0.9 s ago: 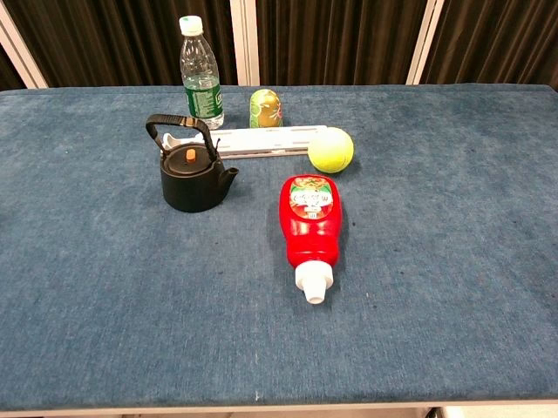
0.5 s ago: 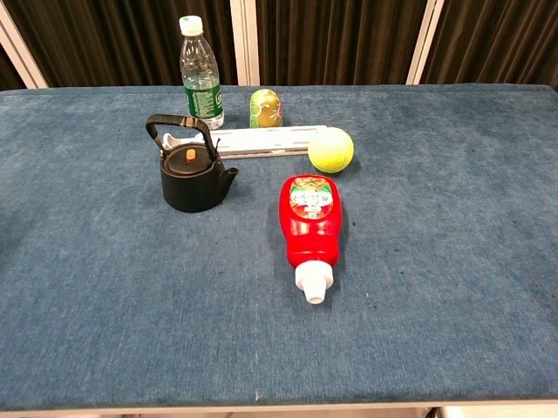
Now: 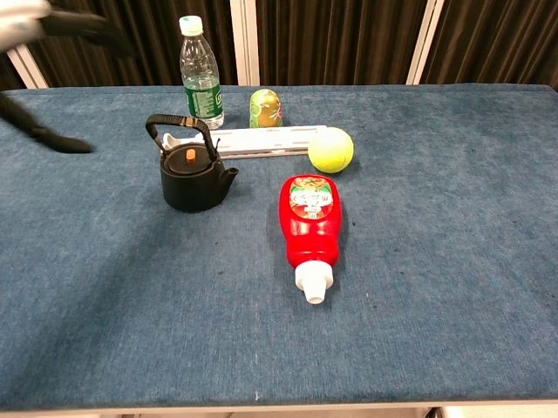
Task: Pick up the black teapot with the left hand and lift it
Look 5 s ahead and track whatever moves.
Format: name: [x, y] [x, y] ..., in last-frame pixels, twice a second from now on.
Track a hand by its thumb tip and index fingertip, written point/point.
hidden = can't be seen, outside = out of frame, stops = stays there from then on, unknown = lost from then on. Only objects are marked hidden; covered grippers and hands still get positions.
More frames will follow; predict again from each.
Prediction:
black teapot: [193, 171] [193, 171] [193, 171] [193, 172] [193, 174] [182, 173] [162, 143] [145, 130] [129, 127] [109, 119] [96, 109]
left robot hand: [92, 148]/[134, 55] [161, 162]/[188, 97] [183, 175]/[196, 132] [185, 191]/[184, 155] [203, 204]/[182, 162] [226, 123]/[164, 137] [213, 74]/[139, 99] [190, 73]/[126, 85] [162, 80]/[114, 79] [145, 82]/[101, 76] [141, 80]/[96, 76]

